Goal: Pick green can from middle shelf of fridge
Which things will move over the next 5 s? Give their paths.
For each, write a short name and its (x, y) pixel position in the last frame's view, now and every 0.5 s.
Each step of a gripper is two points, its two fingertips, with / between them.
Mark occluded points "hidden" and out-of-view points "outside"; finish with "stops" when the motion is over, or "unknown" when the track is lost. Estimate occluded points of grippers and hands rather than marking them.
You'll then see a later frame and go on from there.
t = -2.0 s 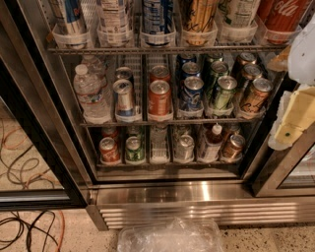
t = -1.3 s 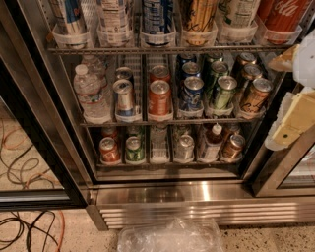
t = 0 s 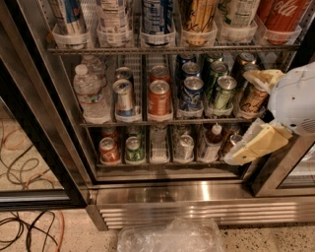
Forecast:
robot gripper: (225, 160)/(243, 74) (215, 162)/(242, 80) (190, 164)/(230, 92) (175, 176)/(224, 115) (171, 181)/(221, 125) (173, 179)/(225, 127) (185, 175)/(244, 135) (190, 174)/(251, 137) (191, 167)/(255, 134) (192, 160)/(260, 131) (191, 157)/(260, 130)

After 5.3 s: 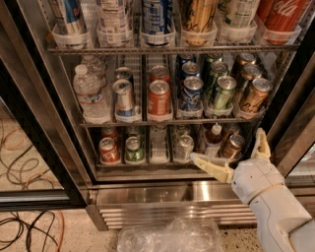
robot gripper: (191, 156)/(260, 129) (184, 149)/(251, 127) (181, 145)/(248, 126) (182, 140)/(249, 125) (185, 135)/(251, 122) (184, 133)/(250, 121) (186, 127)/(252, 118) (189, 119)/(255, 114) (193, 114)/(259, 111) (206, 108)/(243, 106) (209, 106)/(240, 105)

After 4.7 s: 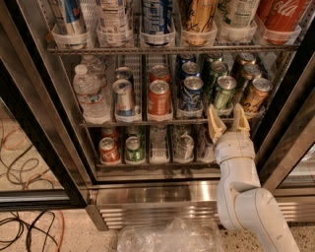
green can: (223, 94) (223, 94) (223, 94) (223, 94) (223, 93) (222, 92) (222, 92) (223, 91) (224, 89) (226, 88) (227, 87)
green can: (216, 79) (216, 79) (216, 79) (216, 79) (216, 79) (216, 79) (216, 79) (216, 79) (217, 80) (218, 83) (219, 85)
robot gripper: (211, 106)/(238, 104) (208, 106)/(241, 105) (207, 102)/(241, 101) (207, 96)/(239, 95) (207, 91)/(238, 91) (207, 87)/(237, 88) (208, 85)/(236, 87) (208, 84)/(237, 86) (209, 83)/(239, 85) (210, 82)/(241, 83) (212, 82)/(243, 81)

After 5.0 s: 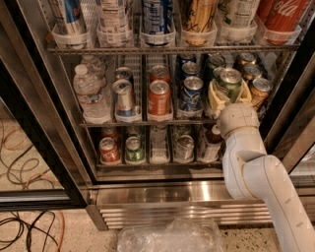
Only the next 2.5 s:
green can: (227, 87) (229, 97) (225, 101) (223, 105) (223, 118) (224, 131)
green can: (219, 85) (221, 91) (222, 93) stops
green can: (214, 72) (216, 77) stops
robot gripper: (212, 82)/(243, 81) (212, 94)/(244, 90) (209, 99)/(240, 93) (206, 104)/(237, 97) (206, 119)/(238, 109) (206, 134)/(238, 122)

